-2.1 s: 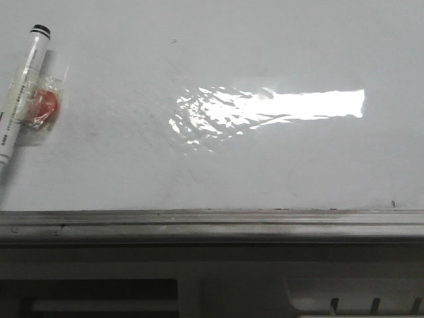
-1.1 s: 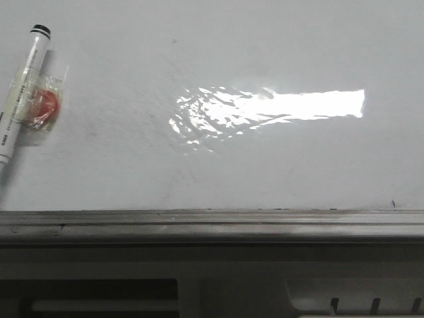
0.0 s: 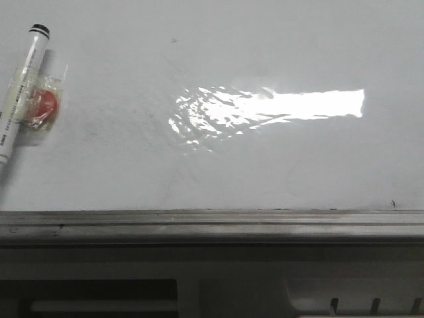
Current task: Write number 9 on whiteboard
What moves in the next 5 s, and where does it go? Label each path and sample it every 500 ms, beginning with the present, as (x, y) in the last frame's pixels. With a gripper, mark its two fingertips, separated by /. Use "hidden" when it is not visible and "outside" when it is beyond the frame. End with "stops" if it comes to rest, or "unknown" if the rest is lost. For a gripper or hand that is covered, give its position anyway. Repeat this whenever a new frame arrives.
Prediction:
white marker with taped red magnet: (24, 99) (24, 99) (24, 99) (24, 99) (24, 99) (26, 99) (26, 99) (25, 93) (40, 44) (83, 34) (114, 32)
left gripper: outside outside outside outside outside (23, 130)/(9, 133) (28, 137)/(15, 136) (35, 140)/(24, 136) (53, 93)/(54, 97) (96, 104)/(101, 102) (129, 123)/(132, 111)

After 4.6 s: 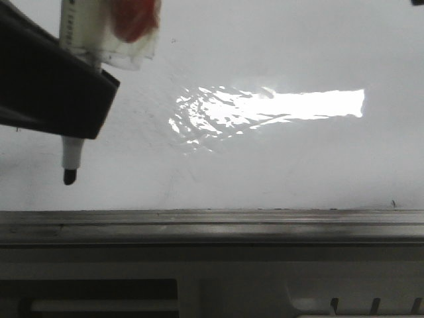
white marker with taped red magnet: (93, 34) (114, 31) (117, 30) (150, 37) (279, 55) (316, 41) (329, 19) (332, 8) hidden hidden (313, 0)
left gripper: (106, 110)/(111, 106) (129, 122)/(132, 111) (130, 118)/(132, 109) (131, 121)/(131, 111) outside outside outside outside outside outside outside

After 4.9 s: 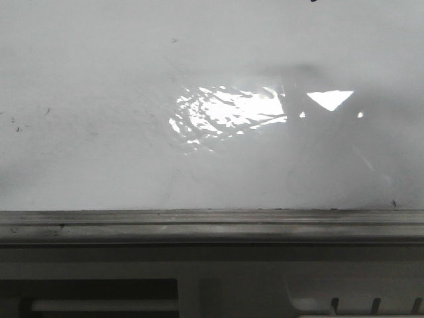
white marker with taped red magnet: (313, 0) (313, 0) (313, 0) (313, 1) (298, 0) hidden (234, 7) (236, 7) (239, 8) (236, 20) (244, 17)

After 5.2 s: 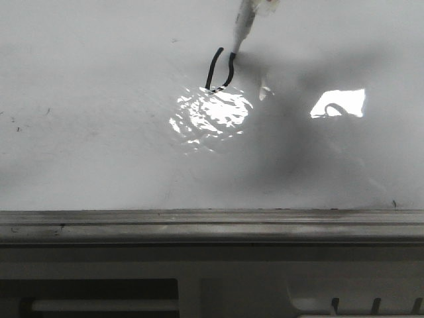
white marker with taped red magnet: (251, 9) (248, 7) (260, 78) (247, 80) (230, 54) (216, 40) (207, 37) (203, 37) (202, 39) (201, 39) (198, 37)
left gripper: outside outside outside outside outside (124, 33)/(140, 33) (188, 34)/(189, 36) (201, 54)/(193, 52) (200, 52)/(193, 51) (201, 50)/(194, 48) (200, 44)/(193, 43)
right gripper: outside outside (241, 44)/(256, 48) (221, 52)/(237, 54) outside outside outside outside outside outside outside

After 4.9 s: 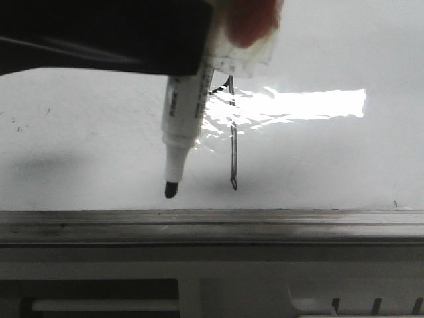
white marker with taped red magnet: (202, 36) (184, 40) (151, 63) (118, 57) (123, 73) (122, 77) (120, 75) (117, 75) stops
left gripper: (205, 41)/(197, 41) (182, 54)/(177, 53) (151, 84)/(145, 83) (122, 75)/(116, 77) (131, 88)/(123, 89) (131, 90)/(122, 91) (136, 92)/(118, 95) (144, 81)/(86, 91) (140, 58)/(44, 76) outside outside

